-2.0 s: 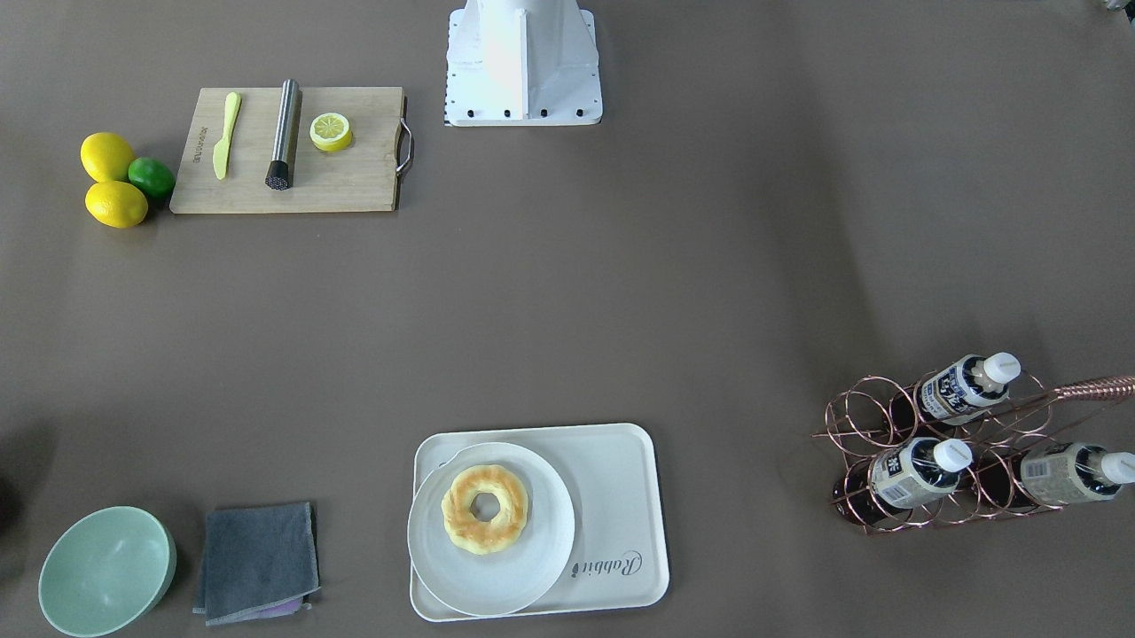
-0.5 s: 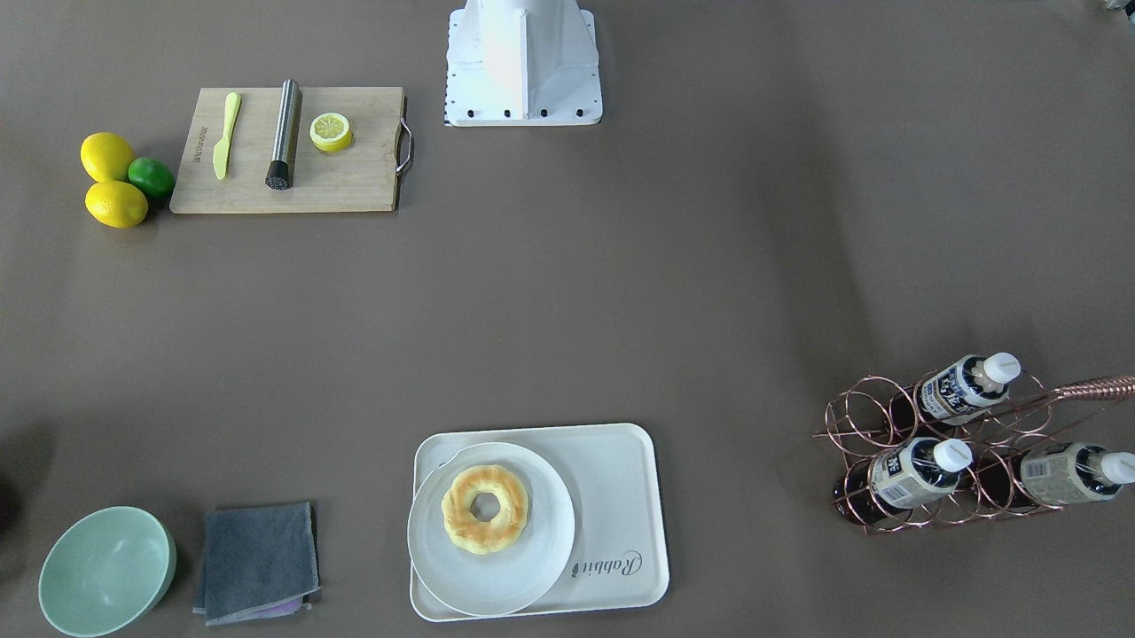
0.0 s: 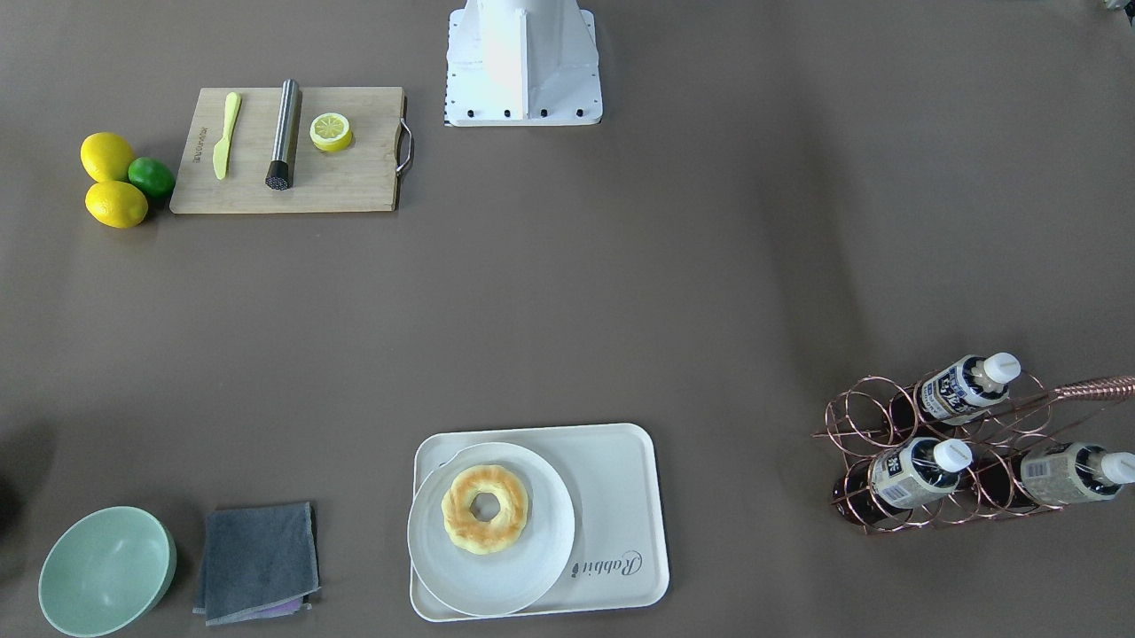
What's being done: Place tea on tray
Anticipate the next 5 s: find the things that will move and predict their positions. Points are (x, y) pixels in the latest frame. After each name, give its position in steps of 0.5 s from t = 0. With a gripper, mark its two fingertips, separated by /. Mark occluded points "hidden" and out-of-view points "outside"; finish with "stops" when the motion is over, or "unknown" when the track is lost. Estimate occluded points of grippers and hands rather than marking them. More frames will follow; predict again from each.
robot's left gripper: outside outside outside outside/(1131, 252) (1087, 310)/(1008, 299) (1069, 344)/(992, 336) (1059, 367)/(986, 358) (1041, 369)/(981, 362) (1037, 371)/(981, 364) (1035, 371)/(983, 365) (1029, 362)/(1000, 358)

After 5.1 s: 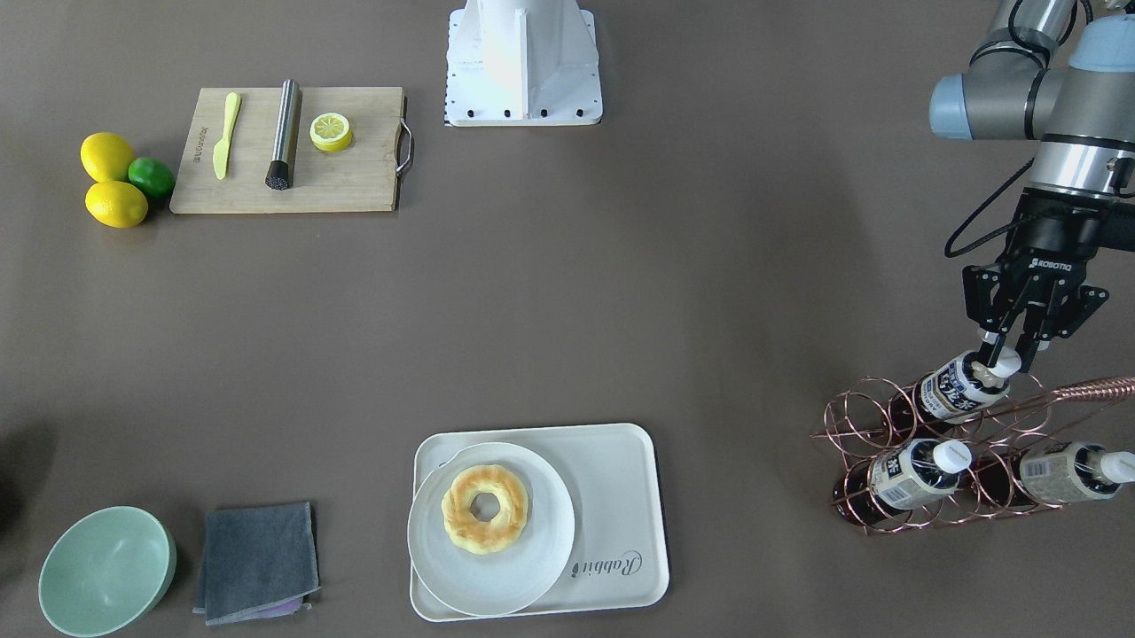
tea bottle with white cap: (951, 390) (988, 360) (1026, 330) (913, 304) (695, 282) (607, 276) (547, 269) (531, 259) stops
robot's left gripper: (1037, 359)/(1008, 354) outside/(1106, 321) outside/(1121, 250) (858, 249)/(823, 240) (656, 253)/(625, 246) (567, 241)/(540, 235) (542, 228)/(516, 221) (557, 218)/(495, 200) (644, 214)/(567, 187) (879, 247)/(800, 223) (1112, 249)/(1031, 223)
robot's right gripper: outside outside outside outside outside (59, 299)/outside (100, 291)/(12, 345) (105, 288)/(17, 343) (175, 263)/(94, 320) (351, 200)/(283, 258) (491, 181)/(430, 233)

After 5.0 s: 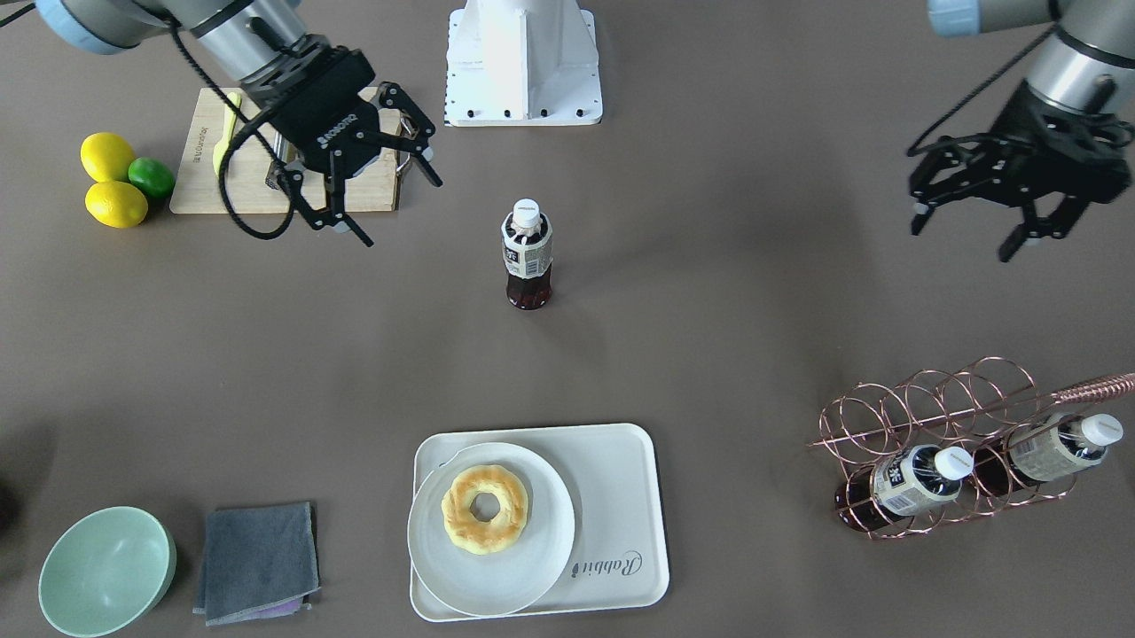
tea bottle with white cap: (527, 257) (527, 257) (528, 257) (533, 259) (537, 260) (544, 281) (559, 337) (604, 442) (605, 462) (607, 481) (607, 491)
robot's left gripper: (1099, 249)/(1017, 223) outside/(1084, 217) outside/(1088, 216) outside/(1088, 216) outside/(1089, 216) outside/(1091, 214) outside/(1096, 212) stops
robot's right gripper: (483, 182)/(421, 234) (551, 183)/(491, 226) (558, 193)/(501, 231) (555, 197)/(506, 229) (546, 210)/(525, 224) (555, 218)/(532, 232) (577, 292)/(550, 307) (638, 415)/(609, 430) (653, 460)/(624, 475) (645, 464)/(617, 479) (644, 463)/(614, 478)

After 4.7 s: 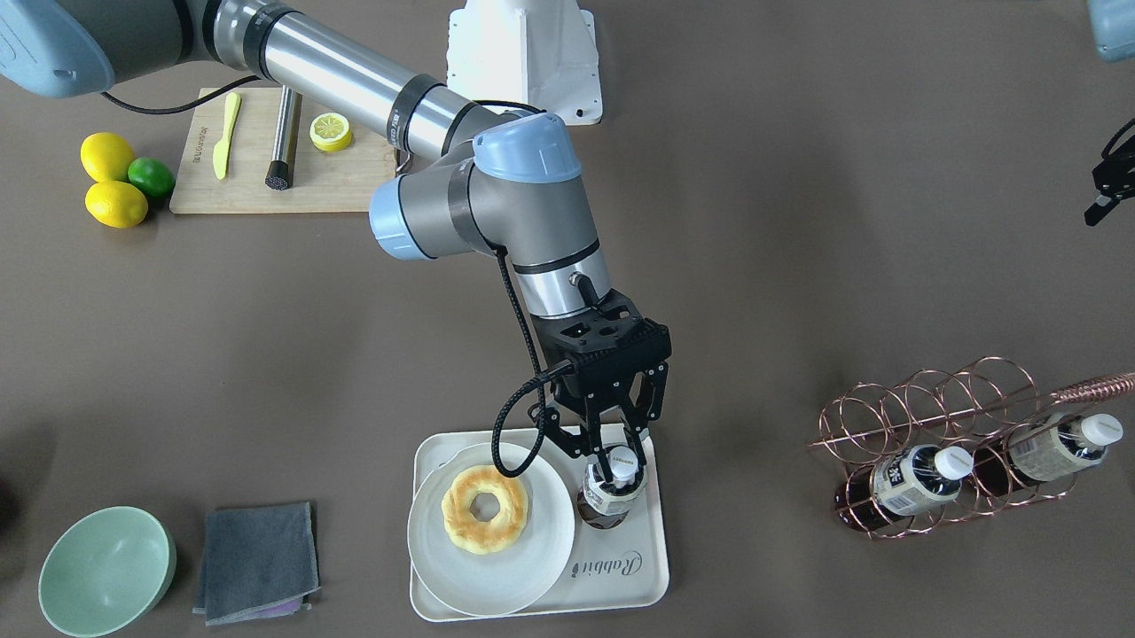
robot's left gripper: outside/(1101, 213) outside/(1101, 211) outside/(1101, 205) outside/(1114, 188) outside outside stops
robot's right gripper: (642, 465)/(614, 479) (650, 460)/(613, 477) (624, 442)/(536, 475) (329, 411)/(249, 428) (59, 327)/outside outside outside outside stops

